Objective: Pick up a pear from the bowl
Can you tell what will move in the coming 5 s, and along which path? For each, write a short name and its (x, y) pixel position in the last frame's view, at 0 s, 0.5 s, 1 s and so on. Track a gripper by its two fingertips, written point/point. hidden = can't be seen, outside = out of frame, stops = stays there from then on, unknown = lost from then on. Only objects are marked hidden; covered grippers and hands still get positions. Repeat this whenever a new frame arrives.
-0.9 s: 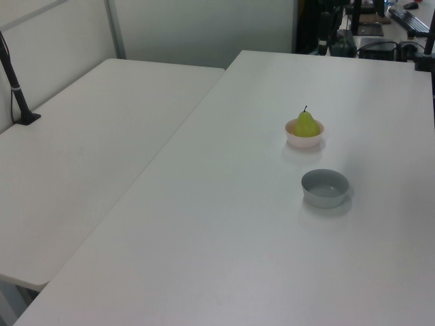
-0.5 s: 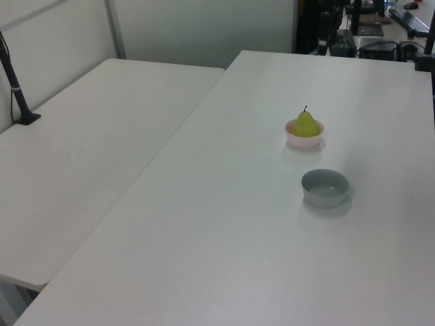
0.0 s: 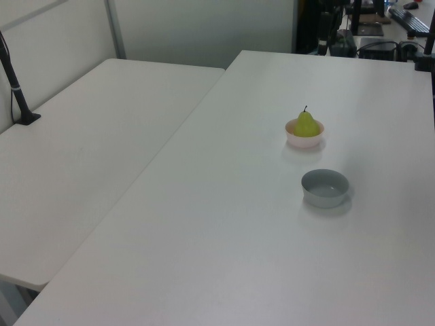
green pear: (306, 126) (306, 126) (306, 126) (306, 126) (306, 126) (306, 126) (306, 126) (306, 122) (312, 97) (331, 76) (342, 75)
gripper: (330, 45)/(322, 54) (329, 44)/(322, 54) (327, 46)/(326, 60) (313, 74)/(310, 89) (307, 100)/(305, 115) (309, 113)/(307, 128) (306, 122)/(305, 134) (306, 120)/(304, 132) (310, 93)/(308, 104) (329, 70)/(329, 80) (346, 65)/(345, 75)

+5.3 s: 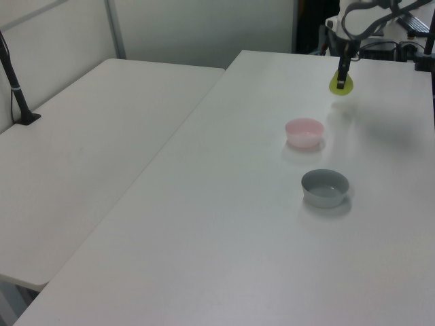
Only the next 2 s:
green pear: (341, 83) (338, 94) stops
gripper: (342, 78)/(340, 88) (339, 89)/(337, 99) (340, 86)/(337, 99) (340, 65)/(336, 78) (343, 34)/(335, 47)

